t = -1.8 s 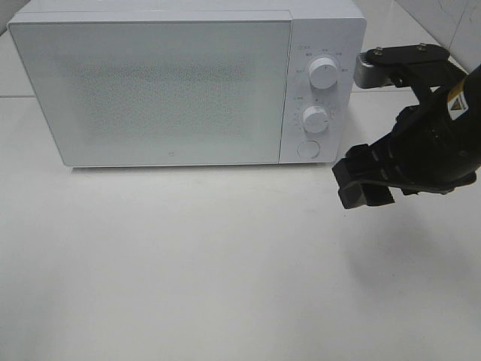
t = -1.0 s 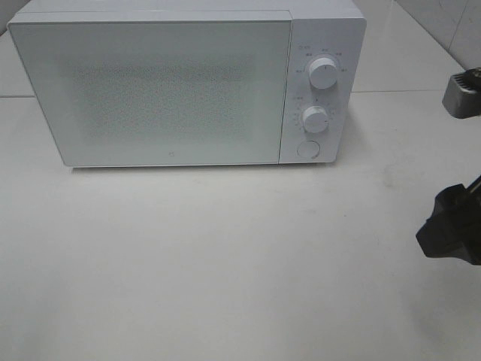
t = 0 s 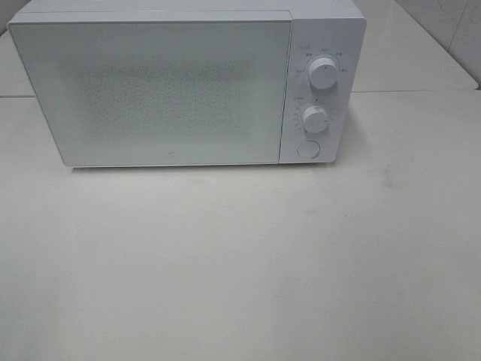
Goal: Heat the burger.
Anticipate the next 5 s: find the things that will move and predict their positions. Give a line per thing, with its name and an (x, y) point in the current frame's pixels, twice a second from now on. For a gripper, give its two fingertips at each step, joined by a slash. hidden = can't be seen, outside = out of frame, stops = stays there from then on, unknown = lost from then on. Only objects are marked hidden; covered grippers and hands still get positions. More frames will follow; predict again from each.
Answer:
black robot gripper: outside outside outside outside outside (451, 102)/(477, 86) (411, 101)/(438, 84) (392, 124)/(409, 103) (381, 164)/(385, 139) (340, 189)/(343, 168) (316, 200)/(320, 181)

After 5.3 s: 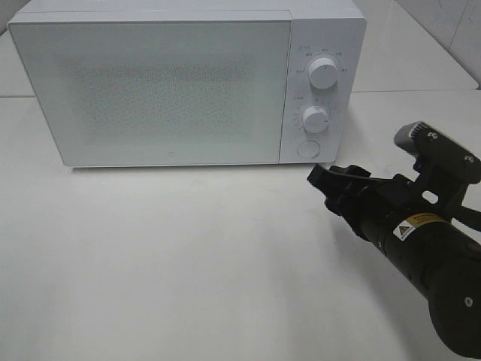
white microwave door: (159, 92) (159, 92) (159, 92) (159, 92) (159, 92) (159, 92) (159, 92) (159, 92) (152, 120) (116, 153) (107, 158)
black robot gripper: (322, 184)/(331, 172) (343, 188)/(340, 179) (337, 179)/(335, 171) (331, 171)/(330, 163) (324, 162)/(324, 155) (314, 155)/(314, 149) (311, 153)/(311, 148) (307, 151)/(307, 147) stops

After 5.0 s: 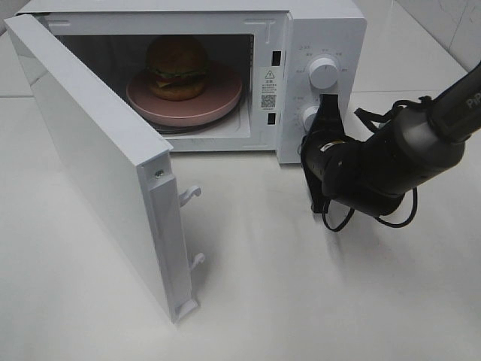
black robot gripper: (307, 151)/(307, 146) (308, 157)/(309, 151) (309, 163)/(311, 157) (312, 180)/(314, 172) (316, 204)/(319, 195) (352, 210)/(345, 199) (355, 205)/(348, 189) (346, 202)/(334, 165) (315, 197)/(303, 151) (278, 168)/(267, 124) (249, 151)/(241, 112)

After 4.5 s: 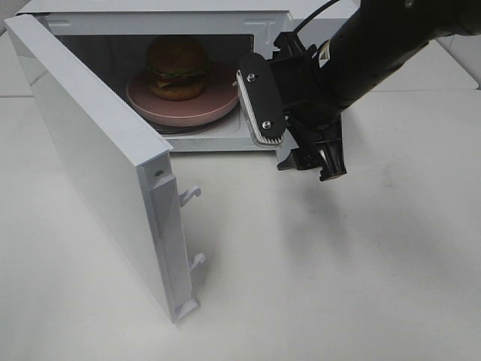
pink plate: (184, 94) (184, 94) (184, 94) (184, 94) (184, 94) (184, 94) (185, 94) (185, 95) (181, 100) (177, 109) (176, 117)
burger: (177, 68) (177, 68) (177, 68) (177, 68) (177, 68) (177, 68) (179, 67) (178, 68) (172, 72) (168, 82) (167, 92)
black robot gripper: (278, 168)/(267, 124) (249, 151)/(241, 112) (223, 140)/(217, 105) (207, 139)/(201, 104) (197, 137)/(194, 106) (191, 134)/(189, 108) (190, 125)/(189, 115) (190, 123)/(189, 116) (192, 129)/(190, 121) (195, 137)/(194, 129) (202, 144)/(200, 136)

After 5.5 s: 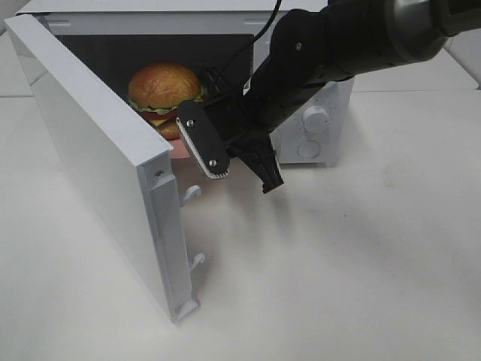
pink plate: (177, 123) (177, 130) (182, 129) (204, 134) (229, 136) (262, 144) (299, 155) (335, 166) (388, 160) (429, 155) (463, 164)
burger: (166, 102) (163, 107) (165, 102) (186, 104) (209, 100) (240, 105) (275, 112) (310, 120) (367, 113) (408, 107) hidden
black robot gripper: (209, 150)/(208, 142) (217, 157)/(217, 150) (224, 156)/(224, 148) (244, 161)/(244, 153) (269, 173)/(268, 165) (304, 190)/(301, 180) (341, 209)/(337, 196) (379, 227)/(373, 212) (419, 221)/(415, 204) (452, 212)/(448, 196) (471, 209)/(468, 194)

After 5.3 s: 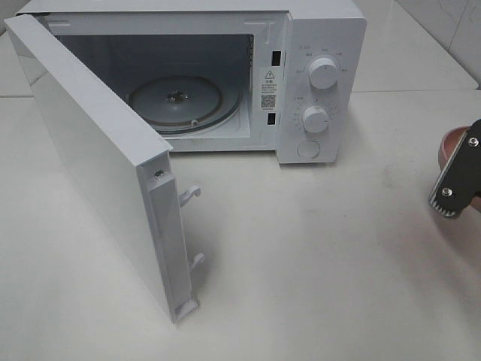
pink plate: (479, 169) hidden hidden hidden hidden (479, 252) hidden hidden (479, 252) stops
black robot gripper: (479, 207)/(479, 193) (479, 235)/(479, 222) (479, 250)/(479, 237) (479, 257)/(479, 242) (472, 267)/(473, 242) (461, 278)/(463, 241) (453, 282)/(463, 241) (451, 285)/(472, 251) outside outside outside

